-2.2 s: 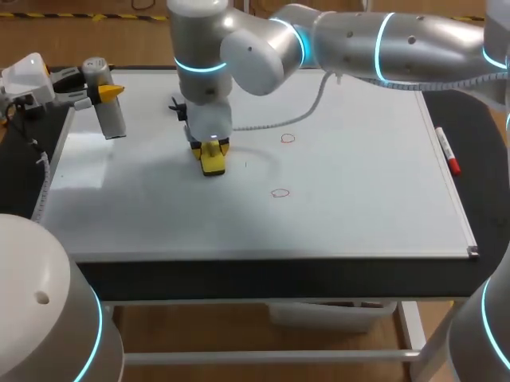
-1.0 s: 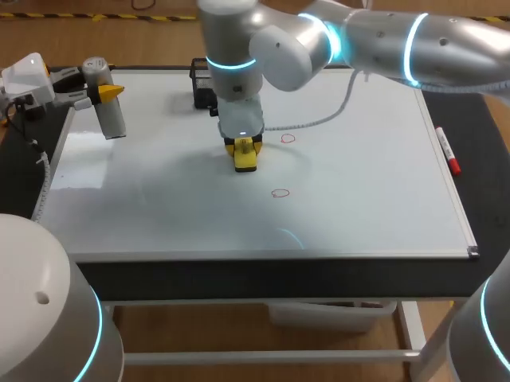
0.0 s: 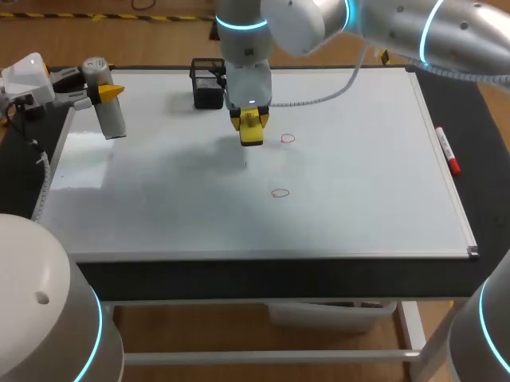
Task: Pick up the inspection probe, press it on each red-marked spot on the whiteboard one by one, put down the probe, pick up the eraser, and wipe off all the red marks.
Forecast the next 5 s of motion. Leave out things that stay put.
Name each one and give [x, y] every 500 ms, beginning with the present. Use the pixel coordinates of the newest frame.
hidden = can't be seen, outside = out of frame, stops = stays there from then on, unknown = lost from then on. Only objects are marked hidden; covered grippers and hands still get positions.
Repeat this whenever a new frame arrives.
grey cylindrical inspection probe: [104, 99] [104, 99] [104, 99] [104, 99] [104, 99] [104, 99] [107, 99] [129, 104] [169, 113] [210, 117] [249, 115]
yellow whiteboard eraser: [250, 126] [279, 117] [308, 109] [342, 111] [379, 120] [406, 128] stops
robot's left gripper: [111, 76] [111, 76] [111, 76] [111, 76] [111, 76] [111, 76] [111, 76] [136, 83] [178, 92] [222, 98] [260, 93]
robot's right gripper: [251, 125] [259, 115] [304, 106] [349, 109] [388, 121] [408, 129] stops

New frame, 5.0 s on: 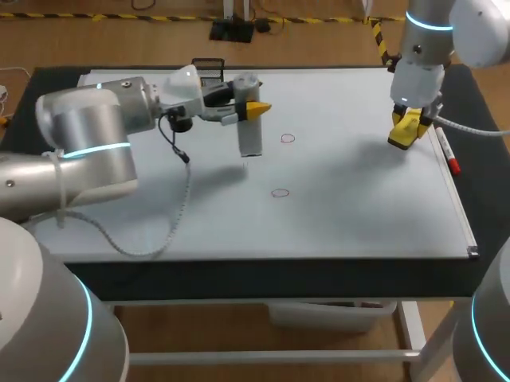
grey cylindrical inspection probe: [249, 115] [277, 110] [289, 105] [292, 103] [292, 103] [292, 104] [292, 105] [291, 105] [284, 99] [257, 89] [220, 90]
robot's left gripper: [260, 93] [288, 89] [301, 85] [303, 84] [303, 84] [303, 87] [302, 87] [302, 87] [299, 79] [266, 68] [222, 68]

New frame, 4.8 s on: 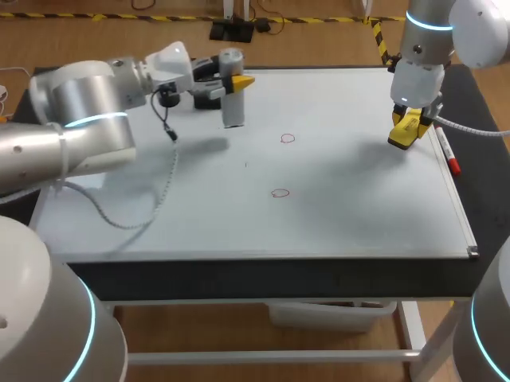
grey cylindrical inspection probe: [232, 88] [201, 93] [170, 98] [149, 102] stops
yellow whiteboard eraser: [409, 129] [409, 129] [409, 129] [409, 129] [401, 126] [358, 115] [327, 119] [297, 124] [266, 128] [266, 133] [271, 136]
robot's left gripper: [240, 67] [196, 70] [166, 77] [157, 80] stops
robot's right gripper: [410, 129] [410, 129] [410, 129] [410, 129] [401, 125] [357, 113] [310, 113] [278, 120] [268, 126] [264, 131] [273, 134]

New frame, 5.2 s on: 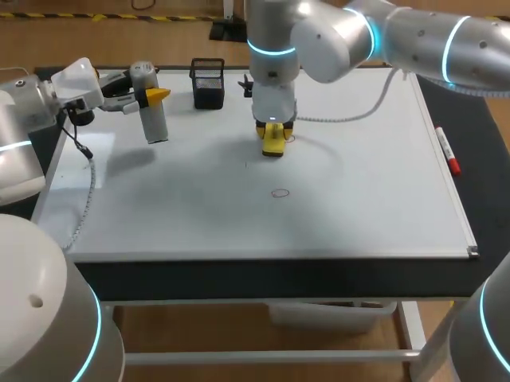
grey cylindrical inspection probe: [149, 102] [149, 102] [149, 102] [149, 102] [149, 102] [149, 102] [149, 102] [149, 102] [149, 102] [154, 104] [181, 116]
yellow whiteboard eraser: [274, 138] [279, 138] [293, 138] [309, 137] [330, 129] [351, 122] [373, 117] [390, 121] stops
robot's left gripper: [156, 80] [156, 80] [156, 80] [156, 80] [156, 80] [156, 80] [156, 80] [156, 80] [156, 80] [158, 80] [192, 94]
robot's right gripper: [276, 135] [281, 136] [296, 136] [311, 135] [314, 121] [339, 113] [379, 116] [393, 120] stops

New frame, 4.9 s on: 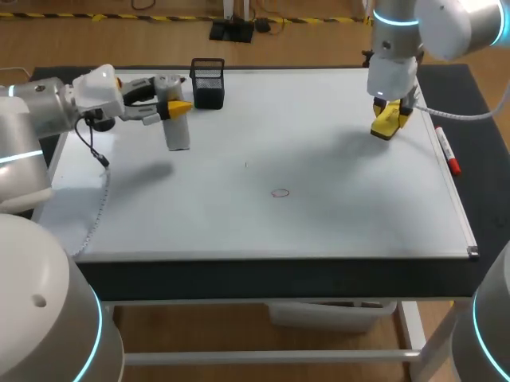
grey cylindrical inspection probe: [172, 111] [216, 136] [236, 144] [256, 151] [277, 159] [280, 160] [282, 161] [282, 161] [270, 154] [251, 144] [231, 133]
robot's left gripper: [183, 90] [229, 118] [264, 138] [279, 138] [290, 141] [295, 143] [296, 144] [295, 144] [296, 139] [282, 122] [241, 113]

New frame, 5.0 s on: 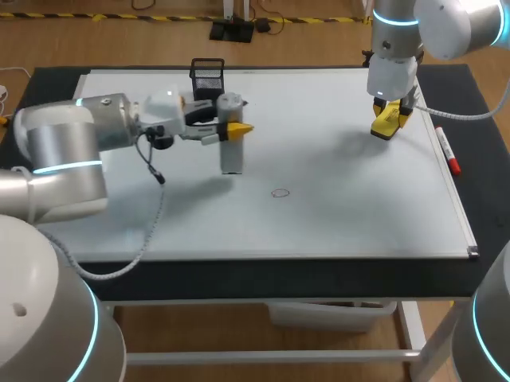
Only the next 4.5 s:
grey cylindrical inspection probe: [231, 133] [195, 125] [166, 119] stops
yellow whiteboard eraser: [388, 120] [388, 120] [388, 120] [387, 121] [374, 130] [337, 148] [299, 166] [270, 182] [263, 192] [265, 195]
robot's left gripper: [241, 113] [192, 100] [174, 97] stops
robot's right gripper: [392, 119] [392, 119] [392, 119] [392, 119] [379, 131] [339, 147] [300, 163] [270, 181] [263, 189] [268, 192]

